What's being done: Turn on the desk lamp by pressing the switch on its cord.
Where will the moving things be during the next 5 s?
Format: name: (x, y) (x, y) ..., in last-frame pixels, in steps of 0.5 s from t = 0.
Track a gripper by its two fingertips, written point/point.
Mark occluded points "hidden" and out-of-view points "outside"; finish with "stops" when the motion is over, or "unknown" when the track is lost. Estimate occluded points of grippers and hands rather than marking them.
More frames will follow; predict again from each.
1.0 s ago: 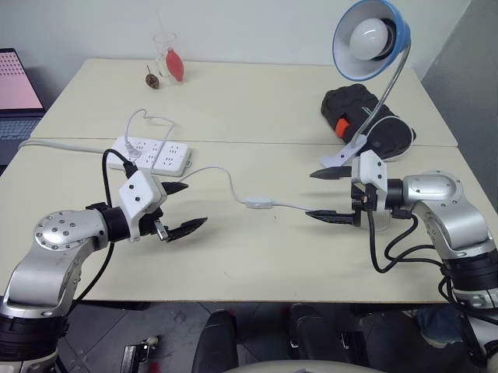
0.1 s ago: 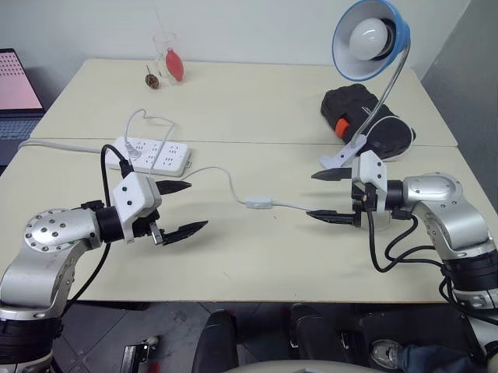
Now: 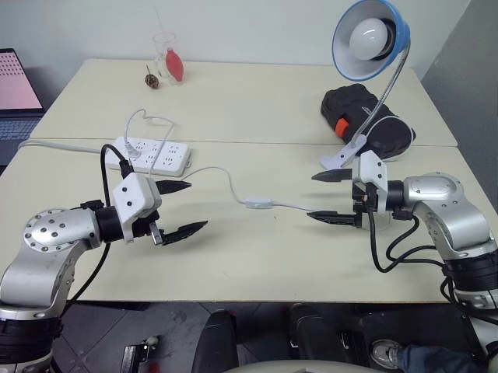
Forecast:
white inline cord switch: (259, 204) (258, 204) (256, 204) (256, 204) (254, 202) (251, 206) (249, 208) (248, 208) (249, 208) (250, 206) (247, 202)
left gripper: (192, 185)/(208, 221) (197, 195)/(210, 232) (203, 205)/(213, 243) (203, 207)/(213, 245) (204, 199)/(215, 237) (226, 191)/(235, 229) (239, 190)/(247, 227) (245, 196)/(250, 219) (247, 204)/(250, 216) (244, 202)/(248, 217) (223, 199)/(230, 229)
right gripper: (311, 178)/(307, 214) (291, 181)/(286, 214) (271, 185)/(266, 214) (264, 193)/(262, 211) (264, 196)/(262, 207) (261, 200)/(260, 211) (259, 202)/(257, 213) (258, 203)/(256, 214) (259, 202)/(258, 214) (260, 200)/(258, 212) (256, 196)/(256, 208)

